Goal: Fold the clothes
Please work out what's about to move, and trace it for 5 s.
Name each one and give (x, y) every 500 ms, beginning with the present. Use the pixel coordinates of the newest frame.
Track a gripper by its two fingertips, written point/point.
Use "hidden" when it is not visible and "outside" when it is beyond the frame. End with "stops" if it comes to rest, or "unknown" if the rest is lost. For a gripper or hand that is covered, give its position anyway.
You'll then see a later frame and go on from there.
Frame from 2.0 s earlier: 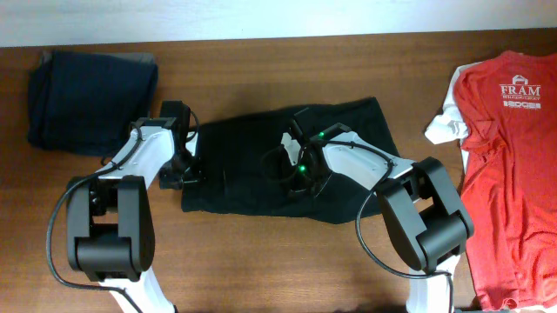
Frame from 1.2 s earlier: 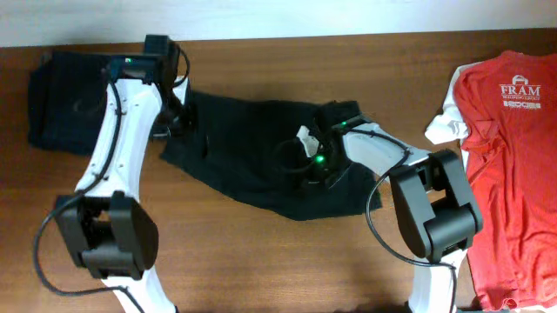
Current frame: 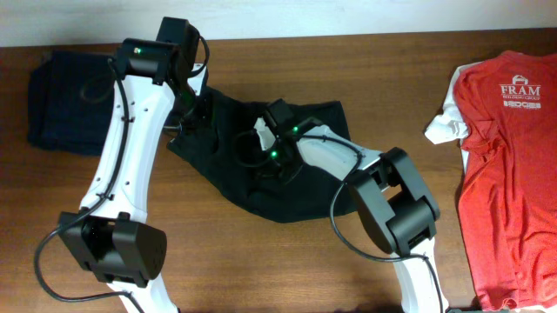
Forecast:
black shorts: (270, 156) (271, 157) (272, 158) (278, 158) (284, 166) (293, 169) (296, 168) (296, 168) (296, 168) (290, 165) (276, 162)
robot's left gripper: (198, 128)/(199, 128) (198, 129)/(198, 129) (198, 129)/(198, 129) (203, 125)/(204, 125) (265, 136)/(265, 136) (294, 161)/(300, 164) (283, 111)/(283, 111) (284, 138)/(284, 138) (261, 112)/(261, 112) (275, 206)/(275, 206) (191, 167)/(194, 167)
robot's right gripper: (251, 176)/(251, 176) (243, 128)/(243, 128) (264, 107)/(266, 107) (354, 197)/(354, 197) (343, 210)/(343, 210) (368, 186)/(369, 187) (361, 159)/(361, 159) (324, 222)/(324, 222) (399, 164)/(427, 186) stops

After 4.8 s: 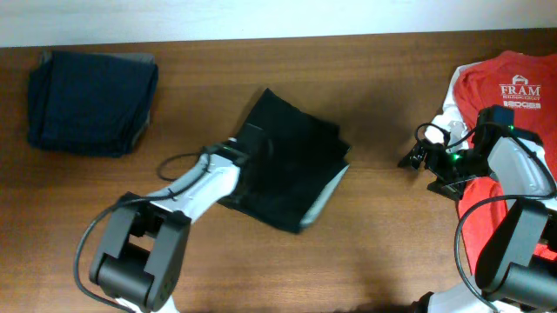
black shorts: (285, 162) (262, 162) (241, 162) (226, 165) (227, 165) (227, 165) (230, 165) (181, 109) (133, 70) (106, 74) (85, 79)
robot's left gripper: (239, 193)/(239, 193) (252, 107)/(257, 107) (301, 187)/(302, 187) (275, 176)/(275, 176) (153, 188)/(197, 177) (176, 213)/(212, 201) (200, 205)/(202, 204) (172, 102)/(175, 101) (117, 29)/(121, 30) (71, 75)/(74, 75) (52, 110)/(55, 108)

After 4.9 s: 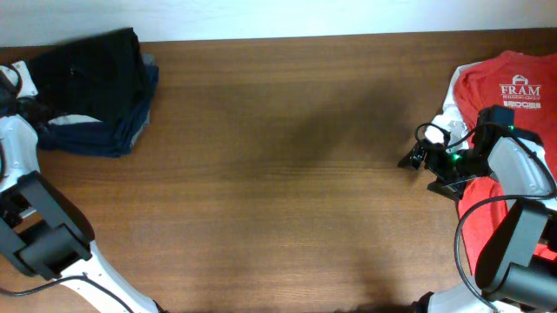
black shorts: (85, 77) (81, 86) (79, 91) stops
robot's left gripper: (49, 103)/(53, 101) (8, 144)/(26, 109) (116, 99)/(116, 99) (28, 80)/(28, 80) (54, 131)/(54, 131) (125, 57)/(148, 44) (127, 67)/(168, 48) stops
robot's right gripper: (400, 165)/(428, 187) (400, 165)/(428, 187) (400, 165)/(428, 187) (400, 165)/(428, 187) (400, 165)/(428, 187) (400, 165)/(428, 187) (400, 165)/(428, 187) (407, 149)/(439, 167) (426, 202)/(484, 186) (446, 206)/(508, 197) (405, 180)/(455, 173)

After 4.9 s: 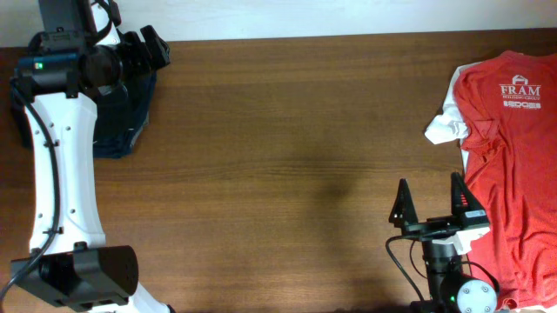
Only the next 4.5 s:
robot's left gripper: (127, 68)/(168, 48) (127, 68)/(168, 48) (127, 68)/(168, 48) (127, 68)/(168, 48) (41, 98)/(109, 84) (143, 199)/(189, 197) (151, 194)/(194, 193) (155, 196)/(202, 202) stops
robot's right gripper: (405, 179)/(454, 173) (391, 188)/(435, 185) (389, 192)/(435, 186) stops

